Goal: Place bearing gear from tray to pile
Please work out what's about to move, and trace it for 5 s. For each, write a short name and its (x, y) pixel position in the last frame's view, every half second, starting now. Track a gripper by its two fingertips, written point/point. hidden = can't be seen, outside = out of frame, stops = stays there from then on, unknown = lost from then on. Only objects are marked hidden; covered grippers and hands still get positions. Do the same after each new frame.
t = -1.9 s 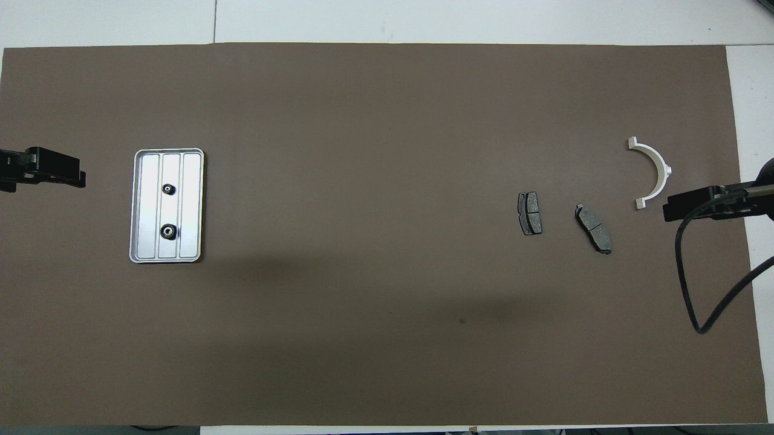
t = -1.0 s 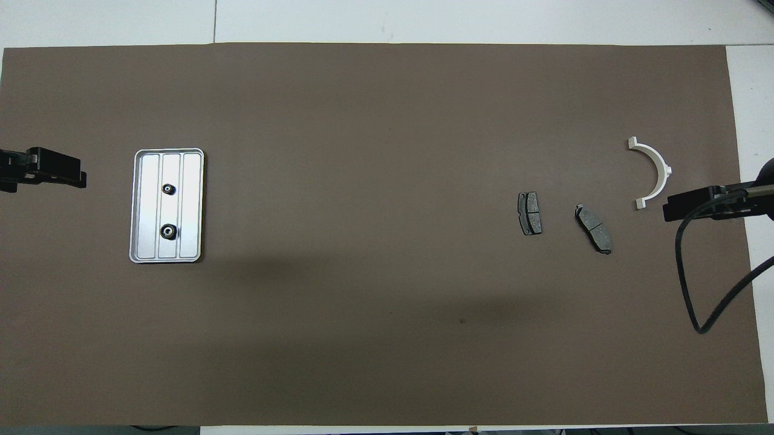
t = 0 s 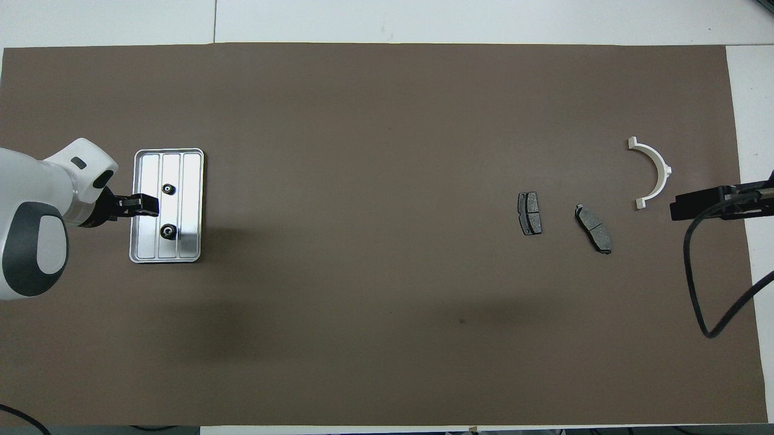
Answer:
larger black bearing gear: (168, 231) (168, 231) (168, 231) (168, 231) (168, 231) (176, 213) (299, 187) hidden (345, 209) stops
robot's left gripper: (151, 208)/(112, 213) (172, 218)/(138, 224) (176, 222)/(149, 227) (177, 224)/(155, 228) (178, 224)/(156, 229) (180, 206)/(165, 211) (301, 175)/(286, 183) (350, 196)/(337, 204) (349, 201)/(335, 208) (325, 178)/(287, 195) (185, 167)/(139, 174)
robot's right gripper: (748, 207)/(677, 211) (753, 209)/(681, 214) (748, 211)/(676, 216) (746, 211)/(673, 217) (743, 213)/(671, 219) (742, 216)/(670, 222) (741, 217)/(670, 223) (741, 217)/(670, 223) (739, 220)/(668, 226) (733, 222)/(663, 229) (664, 239)/(594, 229)

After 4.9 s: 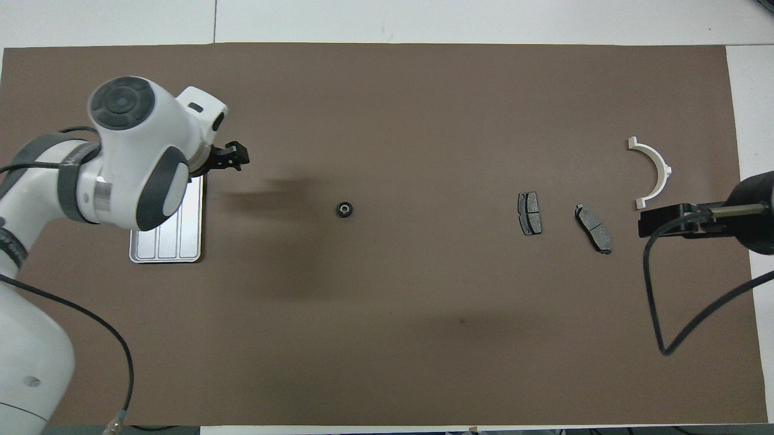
smaller black bearing gear: hidden (168, 188) (168, 188) (168, 188) (168, 188) (168, 188) (168, 188) (162, 184) (165, 178) (205, 178) (242, 179)
robot's left gripper: (207, 166)/(161, 174) (164, 167)/(123, 174) (171, 175)/(145, 180) (175, 186)/(153, 191) (176, 185)/(154, 189) (176, 184)/(155, 189) (173, 185)/(162, 187) (163, 177)/(152, 180) (170, 174)/(159, 178) (197, 174)/(186, 179) (290, 178)/(281, 184)
robot's right gripper: (694, 234)/(623, 229) (532, 236)/(474, 215) (419, 230)/(372, 210) (379, 218)/(338, 200) (369, 212)/(330, 195) (359, 220)/(322, 204) (358, 212)/(325, 196) (358, 214)/(325, 197) (347, 209)/(332, 201) (366, 203)/(352, 197) (503, 141)/(482, 141)

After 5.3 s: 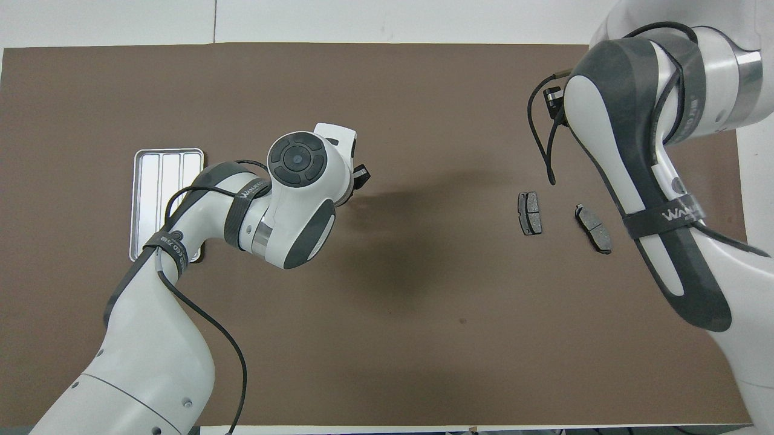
robot's left gripper: (344, 189)/(335, 195) (339, 191)/(331, 197) (341, 195)/(330, 202) (279, 160)/(239, 184) (117, 186)/(58, 208) (86, 204)/(24, 220) (99, 198)/(39, 212) (99, 192)/(38, 206) (97, 193)/(36, 206) (99, 193)/(37, 206) (95, 190)/(32, 202)
robot's right gripper: (579, 115)/(560, 119) (557, 144)/(542, 148) (555, 148)/(540, 151) (552, 149)/(536, 152) (536, 163)/(491, 163) (422, 216)/(377, 196) (364, 231)/(328, 207) (364, 226)/(329, 203) (356, 225)/(322, 204) (353, 216)/(329, 200) (345, 210)/(337, 204)

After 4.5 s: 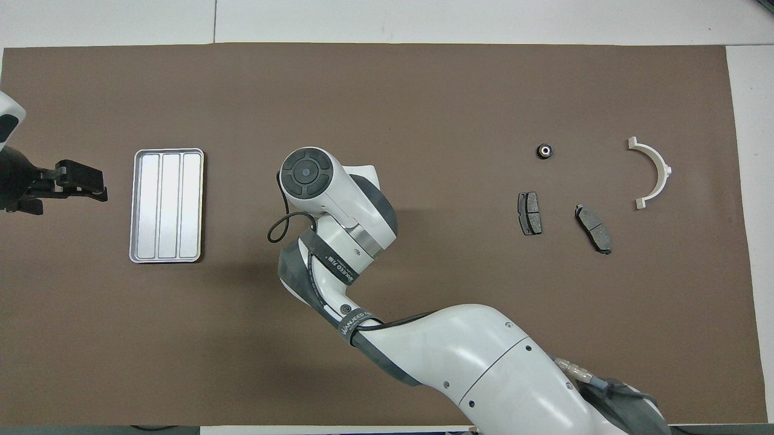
robot's right gripper: (353, 217)/(329, 200) (345, 210)/(337, 204) (379, 195)/(369, 190) (496, 140)/(482, 139) (595, 114)/(583, 116) (606, 131)/(595, 133) (591, 135)/(581, 137) (585, 135)/(575, 137) (594, 133)/(560, 141) (630, 132)/(578, 146) (660, 129)/(601, 144)

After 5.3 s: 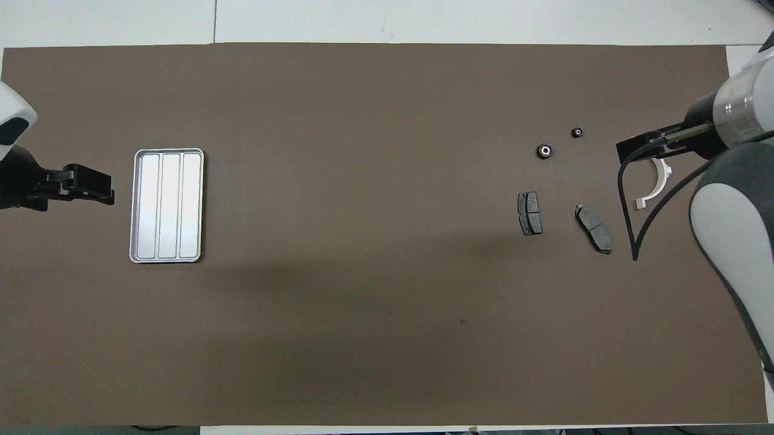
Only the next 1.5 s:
robot's right gripper: (691, 143)/(627, 157) (742, 196)/(673, 205) (746, 206)/(677, 209) (747, 206)/(678, 207)

